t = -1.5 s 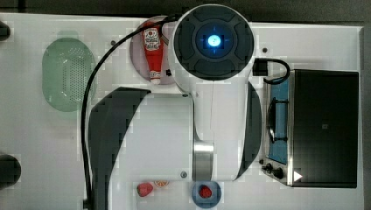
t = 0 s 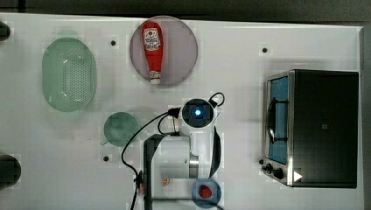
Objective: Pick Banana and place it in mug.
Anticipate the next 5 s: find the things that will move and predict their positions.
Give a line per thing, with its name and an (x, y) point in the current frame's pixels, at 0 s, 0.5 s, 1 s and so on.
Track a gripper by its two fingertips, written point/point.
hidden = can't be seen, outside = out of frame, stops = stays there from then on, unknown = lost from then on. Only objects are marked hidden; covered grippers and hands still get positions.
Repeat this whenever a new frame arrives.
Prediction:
peeled yellow banana: (187, 124) (187, 124) hidden hidden (194, 124) hidden (132, 142) (111, 138) (110, 135) hidden hidden
gripper: (205, 136)/(181, 140) (204, 124)/(183, 132) (202, 124)/(191, 129) (203, 122)/(192, 127) (212, 124)/(198, 129) (182, 116)/(168, 121) (134, 139)/(121, 143) (107, 132)/(94, 134) (124, 130)/(107, 131) (135, 133)/(109, 134) (149, 123)/(118, 119)

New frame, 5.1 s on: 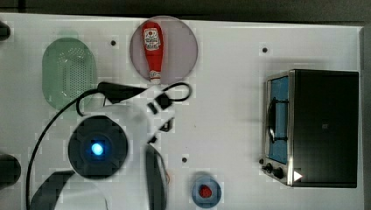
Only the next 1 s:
gripper: (159, 119)/(124, 113) (235, 125)/(198, 105) (254, 145)/(226, 115)

